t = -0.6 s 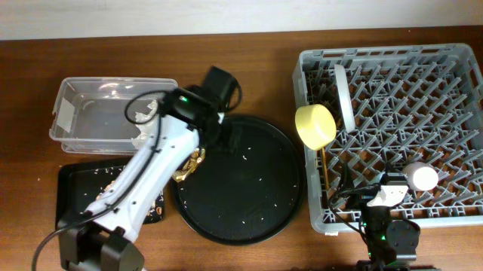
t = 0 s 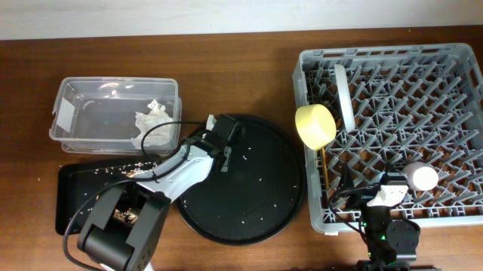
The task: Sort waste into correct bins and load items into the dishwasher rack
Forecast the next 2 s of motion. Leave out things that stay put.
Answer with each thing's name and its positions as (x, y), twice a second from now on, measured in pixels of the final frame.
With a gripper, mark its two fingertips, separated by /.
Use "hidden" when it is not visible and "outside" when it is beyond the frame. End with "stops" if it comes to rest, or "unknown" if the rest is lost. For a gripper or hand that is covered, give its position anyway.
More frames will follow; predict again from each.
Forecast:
robot's left gripper: (207, 155)/(207, 155) (197, 159)/(197, 159) (129, 108)/(166, 101) (93, 169)/(143, 160) (115, 165)/(159, 164)

